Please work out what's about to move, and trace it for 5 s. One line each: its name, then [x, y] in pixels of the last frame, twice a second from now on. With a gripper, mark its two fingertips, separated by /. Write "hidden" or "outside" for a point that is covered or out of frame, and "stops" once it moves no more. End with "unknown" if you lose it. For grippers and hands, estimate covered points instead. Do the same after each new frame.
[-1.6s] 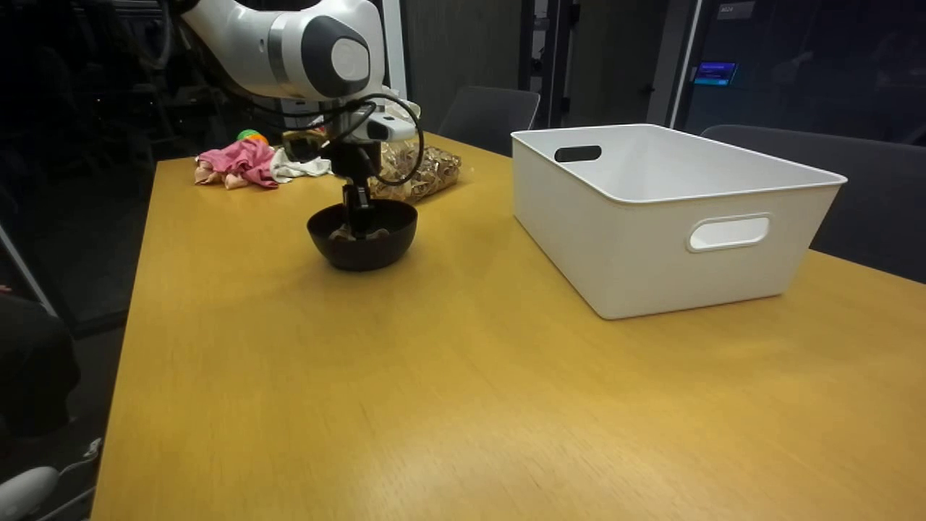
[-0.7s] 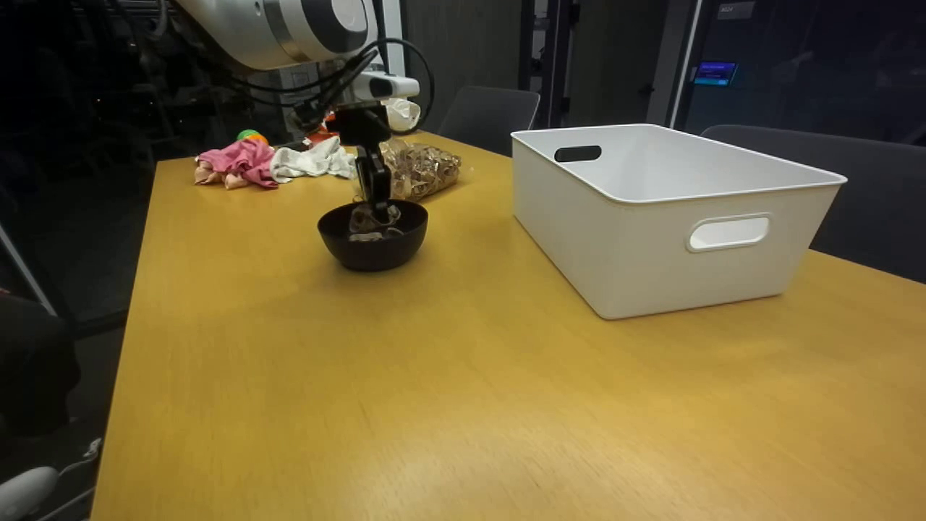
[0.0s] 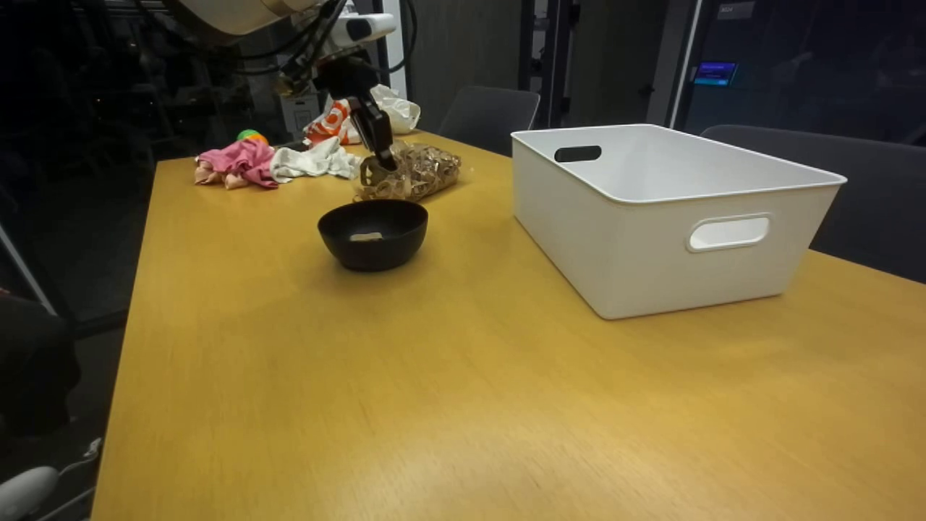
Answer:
bunch of tan rubber bands: [376, 171] [373, 176] [369, 181] [366, 185] [371, 185] [369, 189] stops
gripper: [391, 171]/[390, 171] [368, 174]/[367, 174] [357, 180]/[355, 179] [375, 183]/[373, 182] [387, 184]/[382, 183] [396, 180]/[377, 178] [394, 181]/[369, 177] [395, 180]/[370, 178] [401, 196]/[380, 192] [392, 214]/[379, 207] [348, 197]/[346, 180]

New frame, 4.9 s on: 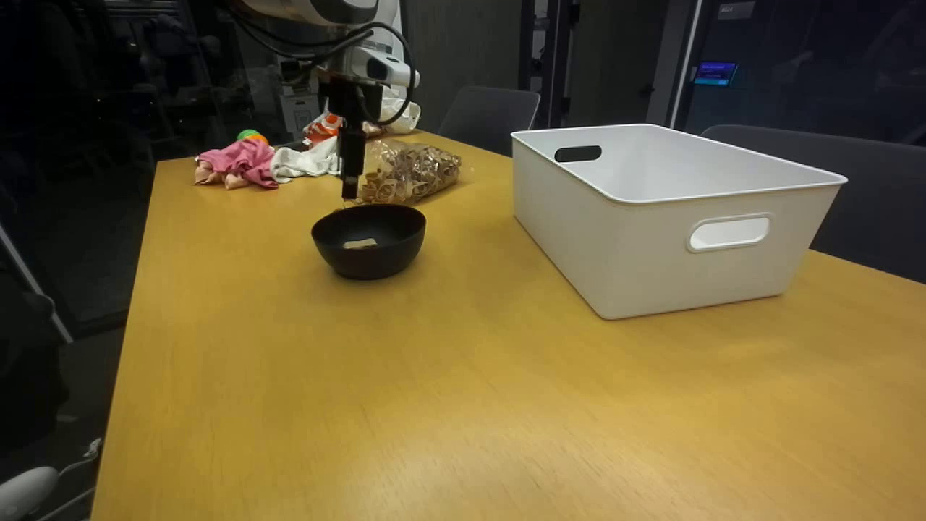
tan rubber band: [360, 245] [360, 245] [361, 245] [363, 245] [364, 245] [368, 245] [376, 247] [380, 234] [376, 200] [364, 169] [362, 200]
gripper: [350, 199]/[347, 183] [351, 210]/[351, 191] [361, 234]/[357, 215] [368, 251]/[357, 231] [380, 264]/[362, 246] [381, 261]/[370, 250] [378, 256]/[374, 253] [379, 243]/[375, 240] [375, 207]/[372, 205] [363, 168]/[359, 167] [363, 200]/[358, 199]

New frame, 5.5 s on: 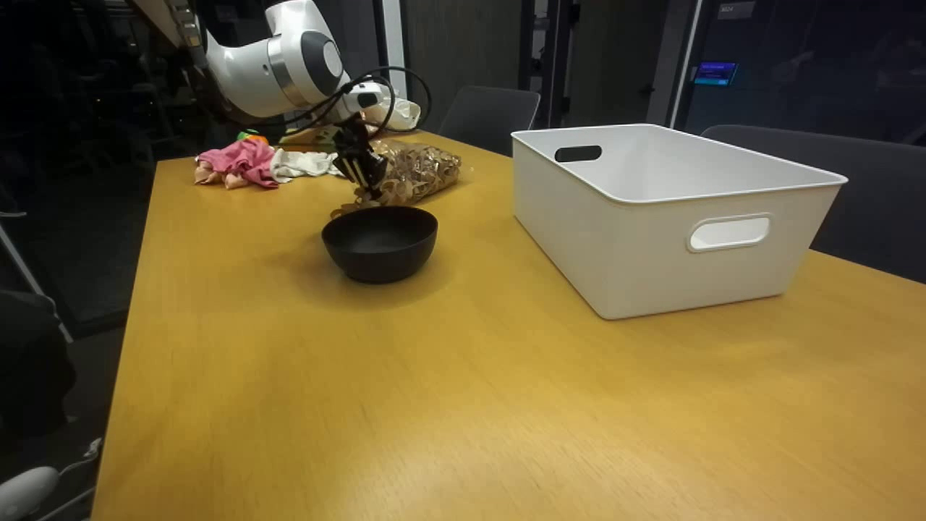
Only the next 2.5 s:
gripper: [377, 198]/[373, 198] [387, 191]/[379, 191] [396, 186]/[371, 186] [393, 178]/[369, 176] [384, 174]/[353, 172] [370, 172]/[341, 169]

